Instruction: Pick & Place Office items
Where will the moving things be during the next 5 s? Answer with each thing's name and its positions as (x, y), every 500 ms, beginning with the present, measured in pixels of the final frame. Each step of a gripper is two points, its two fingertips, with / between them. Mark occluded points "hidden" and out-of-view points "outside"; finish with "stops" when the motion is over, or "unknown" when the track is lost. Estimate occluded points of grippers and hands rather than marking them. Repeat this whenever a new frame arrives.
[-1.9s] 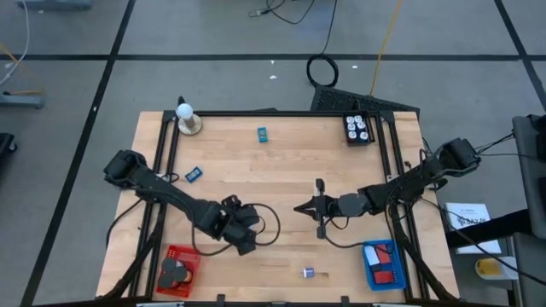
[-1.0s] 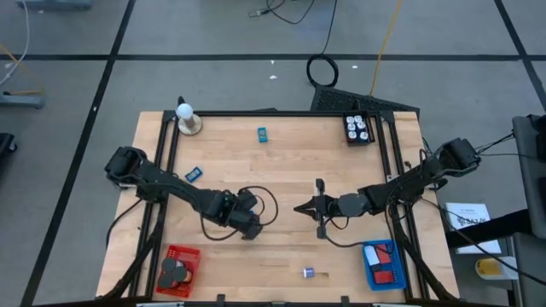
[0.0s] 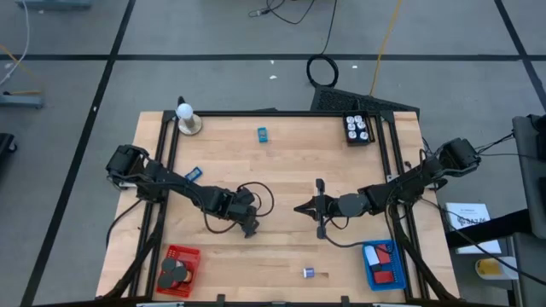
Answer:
blue stamp with round black cap: hidden (230, 236) (230, 236) (230, 236) (230, 236) hidden hidden hidden hidden (276, 220) (277, 222)
robot's left gripper: (244, 208)/(250, 215) (246, 214)/(248, 219) (219, 218)/(221, 236) (221, 229)/(233, 243) (223, 230)/(236, 239) (226, 225)/(239, 234) (231, 218)/(240, 226) (232, 219)/(239, 226) (263, 213)/(266, 222) (284, 214)/(284, 224) (286, 216)/(285, 226)
robot's right gripper: (294, 209)/(294, 209) (294, 209)/(294, 209) (294, 209)/(294, 209) (294, 210)/(294, 210) (294, 210)/(294, 210) (294, 210)/(294, 210) (294, 210)/(294, 210) (295, 210)/(295, 210) (295, 210)/(295, 210) (288, 214)/(290, 202) (281, 230)/(279, 211)

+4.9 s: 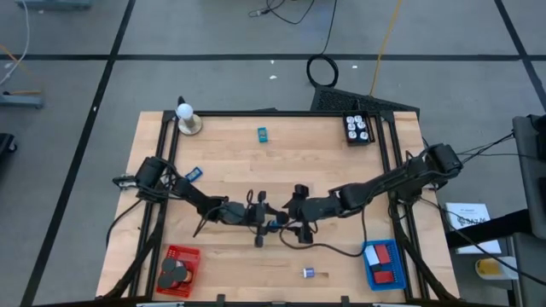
blue stamp with round black cap: (277, 222) (277, 222) (277, 222) (271, 217) hidden hidden hidden (263, 217) hidden hidden hidden
robot's left gripper: (286, 216)/(285, 226) (286, 216)/(285, 226) (283, 212)/(282, 230) (254, 206)/(254, 222) (244, 204)/(244, 211) (244, 205)/(244, 210) (251, 210)/(251, 215) (257, 207)/(260, 222) (262, 201)/(268, 223) (265, 201)/(270, 220) (262, 207)/(264, 219)
robot's right gripper: (283, 227)/(282, 208) (278, 226)/(277, 212) (277, 225)/(276, 212) (274, 221)/(273, 208) (258, 222)/(256, 210) (258, 224)/(255, 209) (279, 217)/(278, 208) (296, 204)/(296, 203) (297, 208)/(297, 208) stops

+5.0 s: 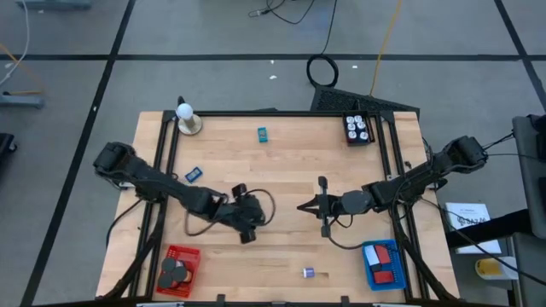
blue stamp with round black cap: hidden (207, 246) (195, 251) (187, 255) hidden hidden hidden hidden (187, 258) stops
small blue rectangular box: (194, 175) (194, 175) (194, 175) (194, 175) (194, 175) (194, 175) (194, 175) (194, 175) (196, 176) (203, 178) (209, 180)
robot's left gripper: (262, 207)/(264, 219) (212, 233)/(213, 247) (191, 245)/(192, 259) (191, 246)/(193, 259) (192, 250)/(193, 264) (196, 246)/(197, 267) (206, 206)/(210, 216) (200, 176)/(202, 179) (189, 167)/(201, 177) (193, 172)/(201, 179) (220, 176)/(223, 179)

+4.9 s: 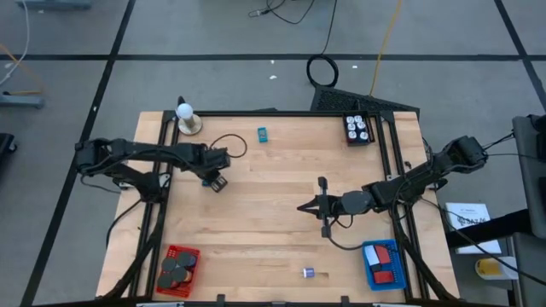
small blue rectangular box: (209, 180) hidden hidden hidden hidden (278, 207) (287, 208) (290, 207) (294, 205) (303, 199) (330, 208)
robot's left gripper: (209, 174)/(212, 177) (227, 183)/(229, 185) (200, 178)/(214, 186) (203, 178)/(212, 183) (232, 181)/(237, 187) (277, 206)/(278, 213) (290, 207)/(289, 216) (290, 207)/(290, 215) (290, 206)/(290, 215) (289, 202)/(289, 220) (281, 205)/(282, 221)
robot's right gripper: (297, 209)/(297, 209) (307, 215)/(307, 215) (307, 215)/(307, 215) (307, 215)/(307, 215) (314, 218)/(314, 218) (321, 215)/(321, 215) (302, 207)/(305, 195) (288, 211)/(292, 193) (285, 207)/(287, 197) (288, 204)/(289, 195) (325, 203)/(328, 197)

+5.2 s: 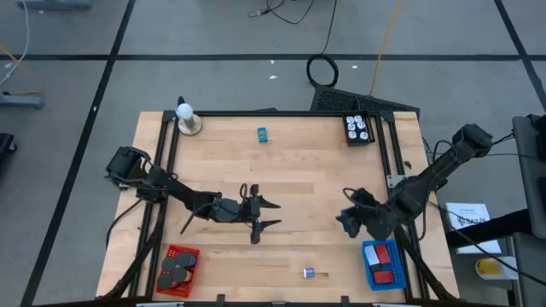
small blue rectangular box: (345, 220) hidden hidden hidden hidden hidden hidden (386, 274) stops
small purple and white cylinder: (309, 273) (309, 273) (309, 273) (309, 273) (309, 273) (309, 273) hidden hidden hidden hidden (300, 195)
robot's left gripper: (281, 207)/(282, 220) (281, 209)/(281, 220) (280, 210)/(280, 220) (280, 210)/(280, 220) (279, 213)/(279, 223) (266, 230)/(266, 231) (262, 230)/(262, 231) stops
robot's right gripper: (336, 217)/(340, 213) (352, 240)/(358, 234) (382, 269)/(384, 260) (380, 277)/(381, 267) (379, 278)/(381, 265) (347, 266)/(347, 266) (311, 279)/(310, 265) (308, 280)/(307, 265) (305, 274)/(304, 266) (301, 260)/(301, 252) (296, 198)/(299, 192)

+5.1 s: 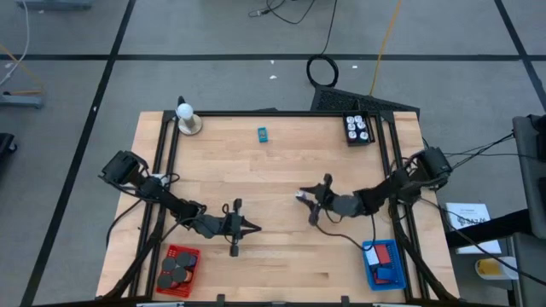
robot's left gripper: (262, 229)/(262, 230) (262, 229)/(262, 230) (262, 226)/(262, 227) (262, 226)/(262, 227) (262, 226)/(262, 227) (262, 226)/(262, 227) (262, 226)/(262, 227) (262, 226)/(262, 227) (262, 225)/(262, 227) (266, 202)/(266, 203) (270, 171)/(270, 172)
robot's right gripper: (297, 196)/(299, 190) (293, 194)/(295, 188) (293, 195)/(295, 188) (291, 199)/(293, 192) (291, 201)/(294, 192) (292, 202)/(296, 191) (302, 198)/(307, 185) (299, 206)/(301, 191) (297, 198)/(298, 192) (345, 141)/(350, 137) (352, 128)/(358, 126)

